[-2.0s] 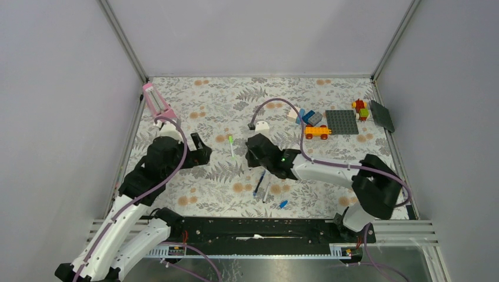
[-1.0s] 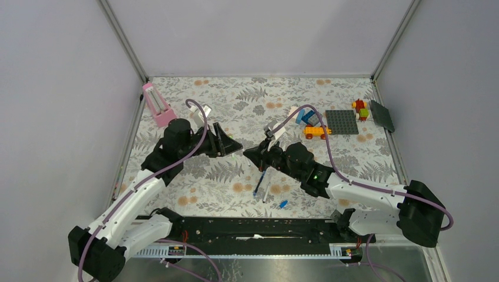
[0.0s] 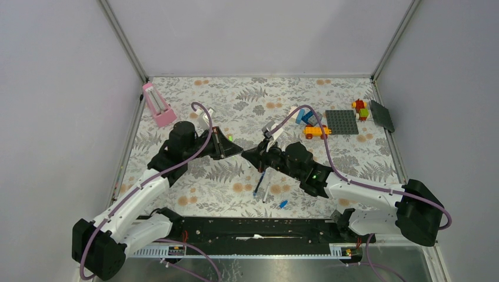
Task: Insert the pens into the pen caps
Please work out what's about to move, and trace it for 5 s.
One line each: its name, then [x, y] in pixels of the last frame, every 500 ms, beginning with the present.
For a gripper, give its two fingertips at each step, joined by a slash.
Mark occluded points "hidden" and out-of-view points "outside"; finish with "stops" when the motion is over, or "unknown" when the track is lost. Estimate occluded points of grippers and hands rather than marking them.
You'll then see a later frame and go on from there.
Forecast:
robot's left gripper: [242, 149]/[243, 149] [240, 147]/[241, 147] [240, 147]/[240, 147] [239, 146]/[240, 146] [237, 154]/[246, 155] [259, 175]/[272, 182] [276, 192]/[286, 202] [283, 203]/[285, 205] [269, 189]/[270, 190] [251, 164]/[251, 165] [246, 165]/[247, 169]
robot's right gripper: [242, 153]/[242, 153] [239, 161]/[249, 152] [239, 158]/[244, 154] [240, 157]/[240, 157] [275, 138]/[276, 138] [296, 138]/[297, 138] [305, 136]/[306, 136] stops

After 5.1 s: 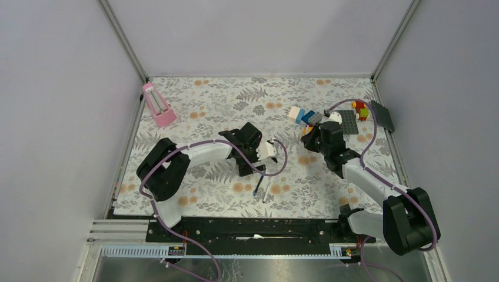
robot's left gripper: [245, 153]/[249, 173] [235, 142]/[248, 160] [229, 156]/[251, 149] [244, 172]/[261, 160] [245, 169]/[259, 159] [245, 168]/[256, 159] [245, 164]/[255, 158] [247, 160]/[256, 157] [232, 155]/[254, 156] [245, 154]/[261, 159] [247, 162]/[257, 166]

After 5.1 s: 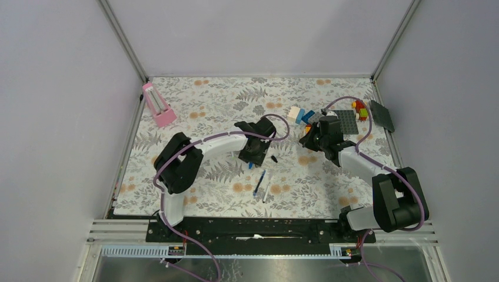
blue pen cap: [250, 165] [250, 165] [250, 165] [250, 164] hidden [205, 112] [219, 115] [231, 118] stops
white pen: hidden hidden hidden hidden hidden [258, 130] [249, 132] [240, 132] [236, 134] stops
robot's left gripper: [247, 161]/[257, 165] [248, 162]/[255, 165] [248, 163]/[253, 165] [251, 164]/[252, 164] [237, 136]/[238, 136] [206, 112]/[207, 112] [225, 107]/[226, 107] [231, 115]/[231, 116] stops
robot's right gripper: [302, 141]/[302, 141] [301, 142]/[302, 142] [301, 142]/[302, 142] [301, 141]/[301, 141] [290, 138]/[290, 138] [256, 135]/[256, 135] [247, 139]/[248, 139] [238, 139]/[238, 139] [235, 142]/[235, 142] stops

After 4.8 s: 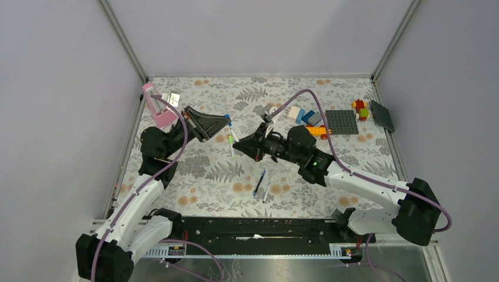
blue pen cap: [228, 120] [228, 120] [228, 120] [228, 119] [228, 119] [225, 116] [222, 112] hidden hidden hidden [216, 104]
white pen: [235, 134] [235, 134] [234, 133] [234, 132] [233, 131] [231, 127] [228, 123] hidden hidden hidden [224, 116]
robot's left gripper: [229, 117]/[229, 117] [229, 117]/[229, 117] [229, 117]/[229, 118] [229, 117]/[229, 118] [229, 117]/[229, 117] [227, 115]/[227, 116] [224, 111]/[224, 111] [220, 106]/[221, 106] stops
robot's right gripper: [234, 144]/[234, 144] [234, 143]/[234, 143] [234, 142]/[234, 142] [234, 141]/[234, 141] [232, 138]/[233, 138] [230, 135]/[230, 135] [227, 130]/[228, 129] [226, 123]/[226, 123] [225, 116]/[225, 116] [223, 119]/[223, 119] [222, 124]/[222, 123]

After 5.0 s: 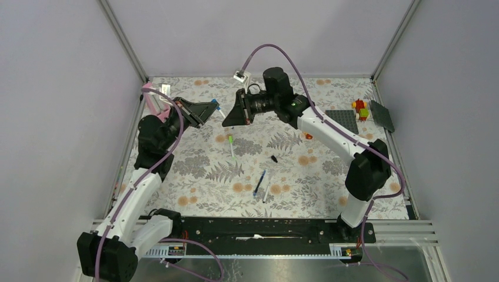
blue pen cap: [216, 104] [214, 101] [218, 112] [221, 108] [228, 103] [226, 104] [223, 108] [224, 109] [223, 112] [210, 124] hidden
white pen: [224, 116] [222, 114] [225, 122] [227, 119] [233, 115] [231, 118] [227, 121] [228, 123] [227, 127] [215, 138] [213, 155]
robot's left gripper: [218, 104]/[219, 104] [217, 101]/[217, 102] [220, 111]/[221, 111] [222, 115]/[225, 114] [217, 117]/[225, 119] [226, 118]/[229, 119] [229, 119]/[231, 120] [232, 120]/[233, 120] [231, 122]/[232, 122] [215, 132]/[216, 132] [212, 152]/[213, 152]
robot's right gripper: [222, 124]/[222, 123] [220, 121]/[220, 121] [225, 128]/[225, 128] [227, 129]/[227, 129] [232, 121]/[232, 120] [227, 126]/[227, 126] [225, 130]/[225, 129] [226, 132]/[227, 131] [247, 138]/[262, 129] [277, 142]/[296, 138] [282, 145]/[301, 142]

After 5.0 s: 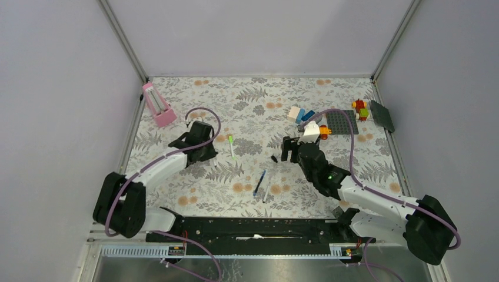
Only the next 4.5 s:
dark blue pen: [260, 182] [260, 182] [260, 182] [260, 182] [260, 182] [260, 182] [260, 182] [259, 181] [256, 162] [254, 146]
robot's left gripper: [212, 154]/[214, 153] [217, 155]/[218, 154] [214, 153]/[223, 150] [220, 155]/[234, 152] [242, 169]/[254, 170] [254, 170]/[266, 172] [256, 174]/[265, 176] [261, 173]/[262, 173] [256, 166]/[257, 166] [256, 130]/[256, 130]
robot's right gripper: [282, 144]/[302, 142] [284, 144]/[303, 142] [284, 143]/[303, 141] [283, 142]/[302, 140] [281, 141]/[300, 139] [281, 141]/[300, 140] [281, 141]/[300, 139] [281, 141]/[300, 139] [279, 138]/[298, 137] [267, 137]/[279, 135]

